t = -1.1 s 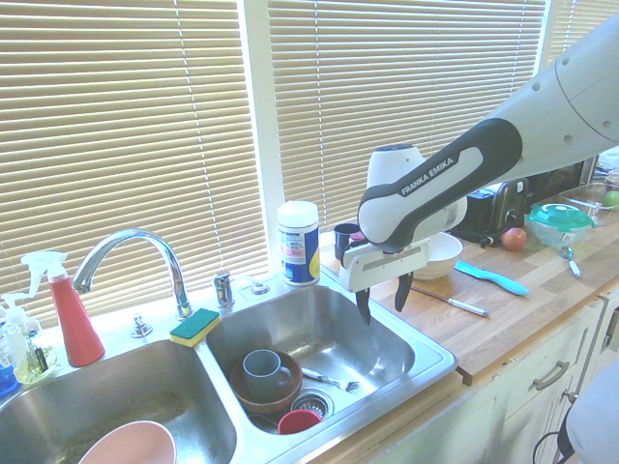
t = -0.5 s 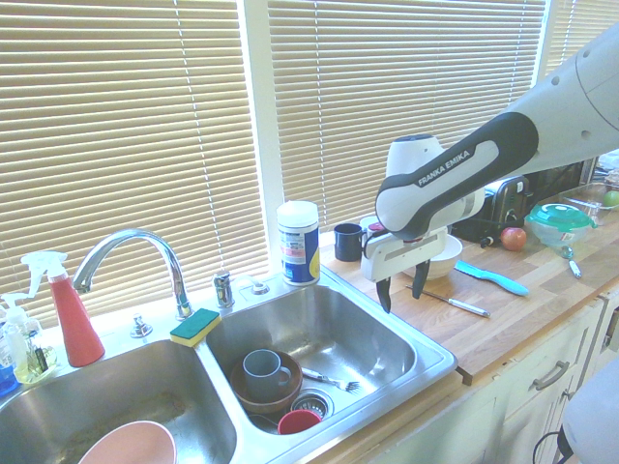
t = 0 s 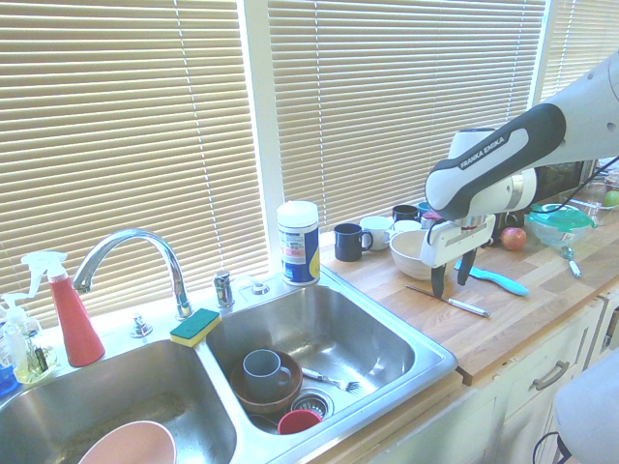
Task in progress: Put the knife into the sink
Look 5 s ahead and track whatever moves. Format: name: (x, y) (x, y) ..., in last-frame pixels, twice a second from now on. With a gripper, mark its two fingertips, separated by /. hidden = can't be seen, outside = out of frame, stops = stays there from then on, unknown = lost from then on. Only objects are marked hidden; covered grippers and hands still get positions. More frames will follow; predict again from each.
knife with a white handle: (450, 302) (450, 302) (450, 302) (449, 302) (446, 303) (444, 304) (420, 299) (384, 296) (320, 311) (306, 332) (305, 350)
robot gripper: (438, 298)/(461, 285) (459, 308)/(482, 295) (466, 312)/(488, 299) (463, 313)/(482, 302) (460, 314)/(473, 306) (456, 314)/(463, 310) (431, 309)/(438, 305) (395, 307)/(402, 304) (332, 327)/(339, 323) (315, 349)/(323, 345) (313, 367)/(320, 364)

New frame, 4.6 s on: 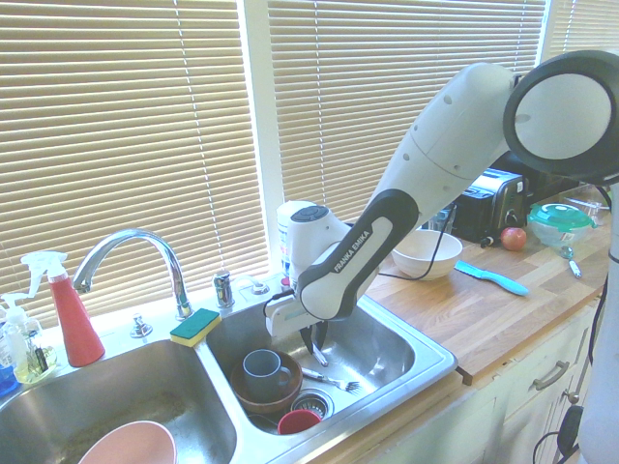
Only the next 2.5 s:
knife with a white handle: (303, 336) (305, 354) (308, 371) (307, 375) stops
robot gripper: (311, 354)/(319, 350) (313, 371)/(321, 367) (315, 387)/(322, 384) (313, 390)/(323, 386) (310, 390)/(325, 385) (308, 391)/(326, 385)

